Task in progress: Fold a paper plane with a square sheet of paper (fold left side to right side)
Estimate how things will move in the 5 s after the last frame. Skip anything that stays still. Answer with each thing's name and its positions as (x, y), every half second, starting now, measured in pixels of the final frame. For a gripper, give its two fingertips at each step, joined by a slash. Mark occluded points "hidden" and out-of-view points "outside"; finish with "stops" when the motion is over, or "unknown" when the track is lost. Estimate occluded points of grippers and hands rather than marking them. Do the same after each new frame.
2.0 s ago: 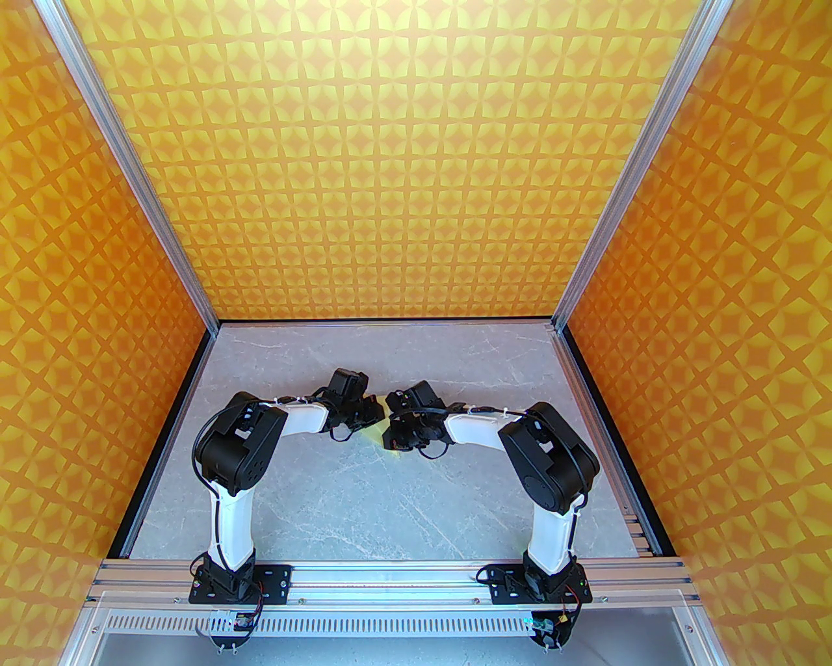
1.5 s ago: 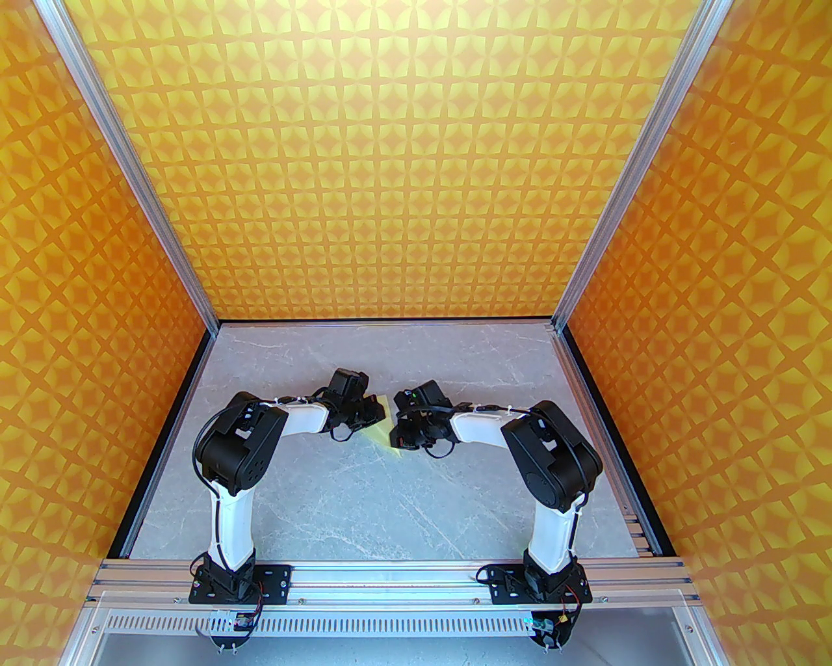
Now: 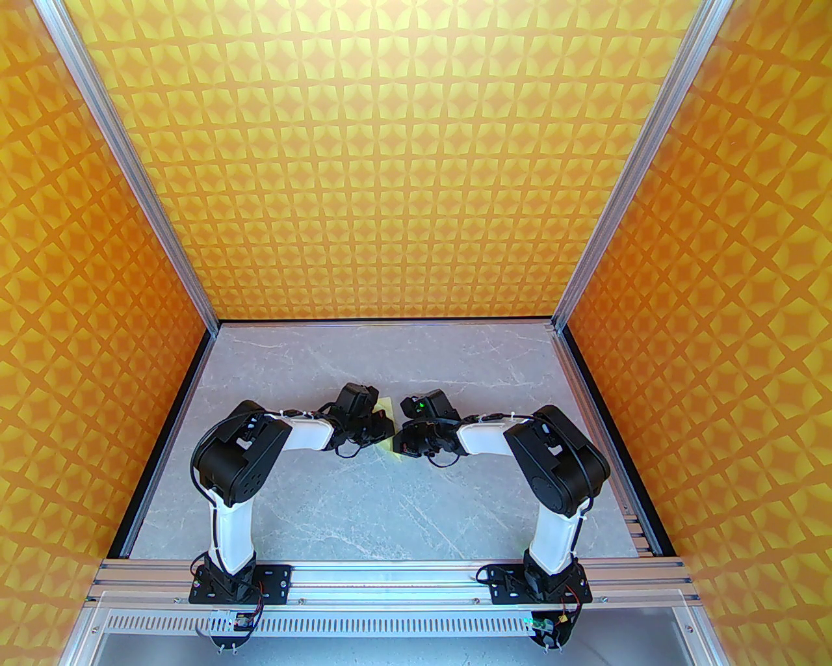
left gripper: (393, 434)/(393, 431) (385, 424)/(383, 420) (380, 413)/(379, 409) (380, 411)/(379, 407) (381, 411)/(380, 407) (382, 411)/(381, 407) (382, 411)/(381, 407) (384, 412)/(383, 408) (385, 412)/(383, 408) (385, 402)/(383, 397) (370, 423)/(369, 415)
right gripper: (393, 449)/(394, 453) (393, 449)/(394, 453) (393, 449)/(394, 453) (393, 447)/(394, 451) (393, 445)/(394, 449) (393, 444)/(394, 447) (383, 430)/(384, 434) (389, 440)/(391, 444) (402, 458)/(403, 462) (398, 444)/(399, 447) (389, 419)/(390, 423)

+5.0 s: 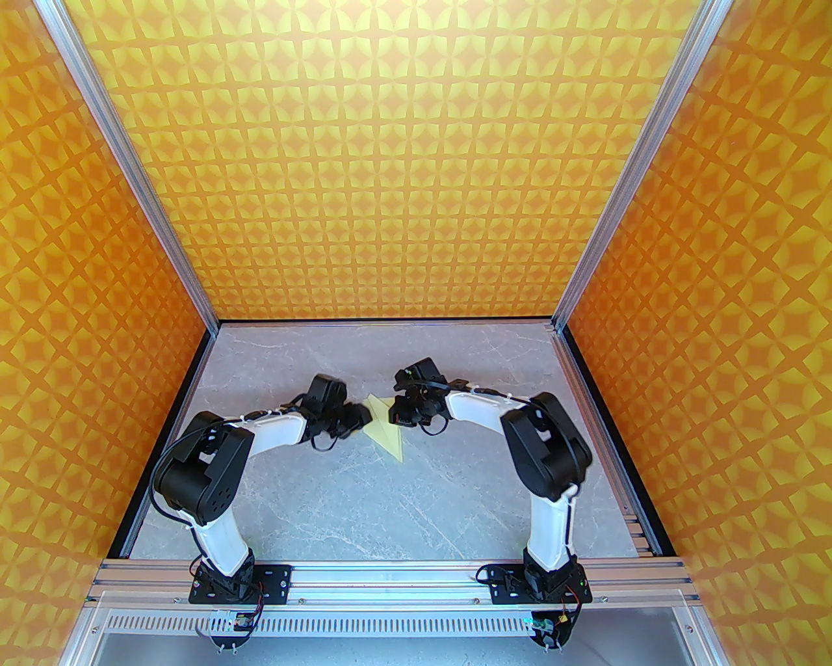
yellow paper sheet: (382, 424) (384, 424) (386, 424) (387, 425) (383, 422) (369, 425) (365, 433) stops
left gripper: (370, 423)/(369, 415) (376, 425)/(375, 417) (381, 425)/(380, 418) (385, 426)/(385, 421) (383, 428)/(383, 424) (373, 428)/(372, 426) (370, 435)/(368, 433) (370, 440)/(369, 437) (367, 440)/(367, 438) stops
right gripper: (389, 419)/(390, 423) (391, 424)/(392, 427) (391, 425)/(393, 429) (394, 425)/(395, 428) (403, 412)/(405, 415) (417, 404)/(419, 409) (433, 408)/(435, 414) (441, 412)/(443, 418) (443, 415)/(446, 420) (445, 417)/(448, 422) (421, 428)/(423, 433)

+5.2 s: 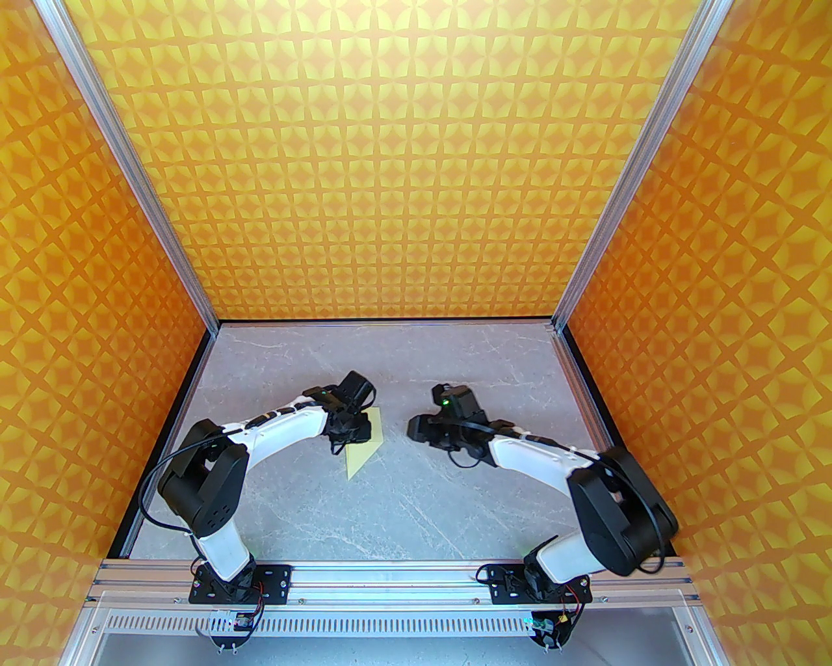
left gripper: (363, 442)/(365, 440) (361, 446)/(363, 443) (360, 447)/(363, 445) (360, 450)/(362, 447) (359, 454)/(362, 451) (360, 456)/(362, 452) (361, 454)/(364, 450) (363, 454)/(365, 450) (355, 458)/(358, 454) (352, 458)/(355, 454) (345, 462)/(347, 458)
right gripper: (408, 433)/(411, 438) (384, 437)/(387, 443) (374, 437)/(376, 444) stops

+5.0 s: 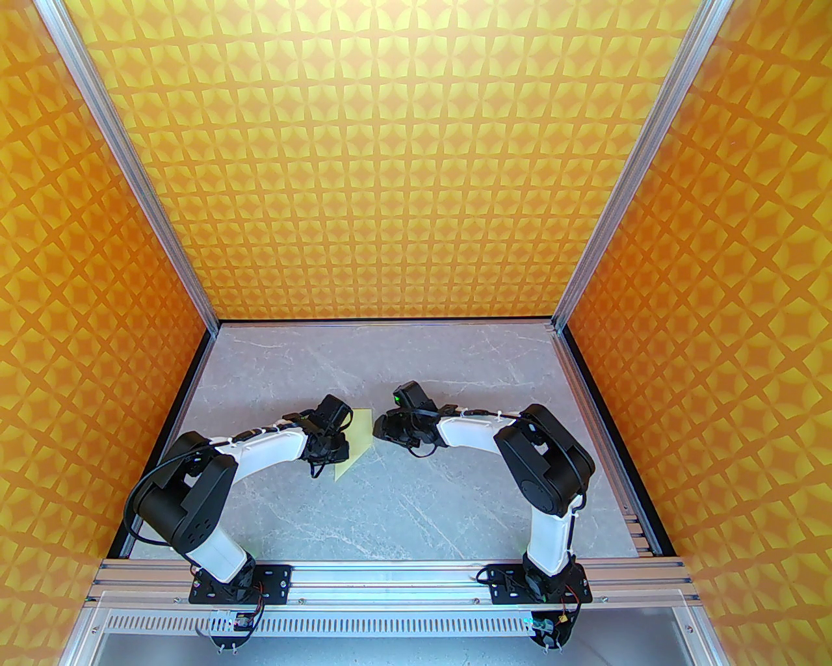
left gripper: (345, 462)/(347, 458) (345, 462)/(347, 458) (345, 461)/(348, 457) (350, 460)/(353, 455) (364, 461)/(367, 456) (365, 472)/(368, 467) (364, 466)/(366, 460) (362, 459)/(365, 454) stops
right gripper: (373, 432)/(377, 438) (361, 435)/(365, 443) (357, 438)/(362, 445) (362, 443)/(364, 448) (368, 442)/(371, 446) (369, 442)/(372, 446) (370, 441)/(372, 446) (370, 440)/(373, 445) (370, 439)/(373, 444) (367, 433)/(370, 440) (364, 428)/(368, 436)

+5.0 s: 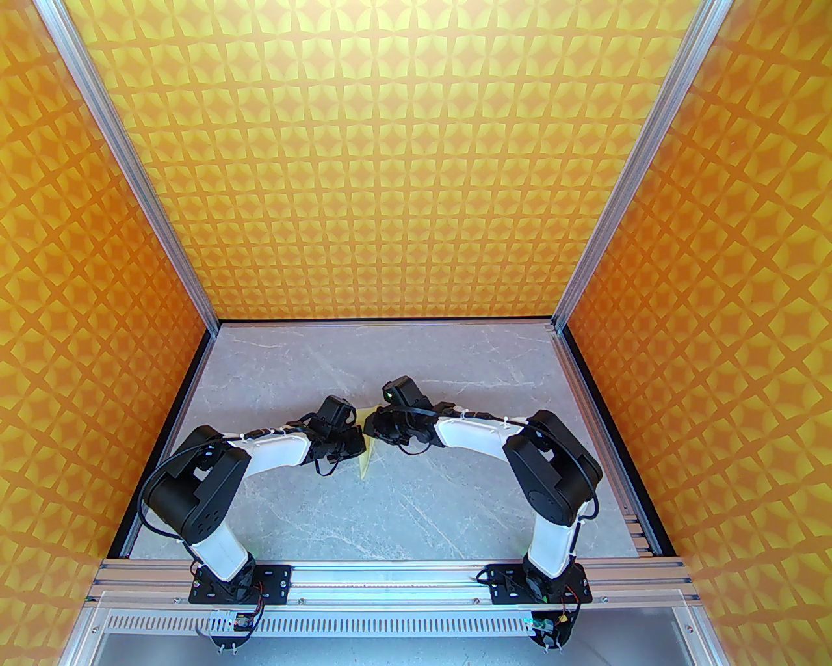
left gripper: (363, 454)/(365, 449) (356, 447)/(358, 441) (350, 441)/(351, 432) (351, 441)/(352, 433) (357, 446)/(359, 439) (363, 451)/(365, 445) (365, 451)/(367, 444) (367, 450)/(369, 444) (367, 448)/(370, 441) (366, 443)/(368, 435) (364, 441)/(366, 434)
right gripper: (364, 428)/(368, 436) (362, 428)/(367, 437) (361, 428)/(367, 438) (365, 428)/(371, 437) (373, 427)/(378, 435) (381, 427)/(385, 433) stops

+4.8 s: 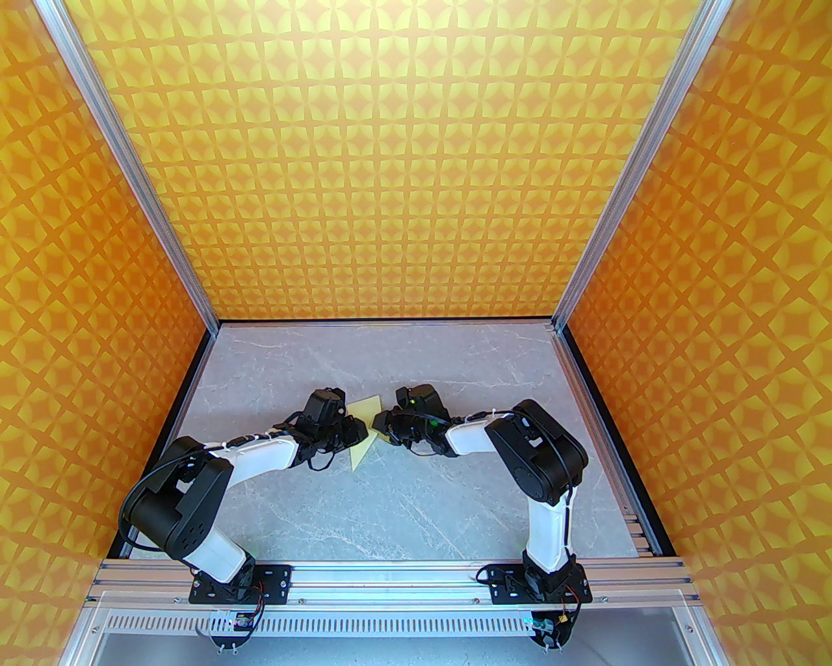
yellow paper sheet: (363, 428) (370, 427) (378, 432) stops
left gripper: (365, 440)/(367, 432) (363, 444)/(366, 437) (369, 447)/(372, 442) (376, 446)/(378, 442) (377, 446)/(378, 442) (377, 446)/(378, 442) (378, 444)/(380, 440) (380, 443)/(382, 437) stops
right gripper: (373, 424)/(386, 440) (382, 426)/(386, 434) (389, 433)/(390, 438) (387, 428)/(390, 433) (385, 421)/(387, 427) (374, 416)/(382, 425) stops

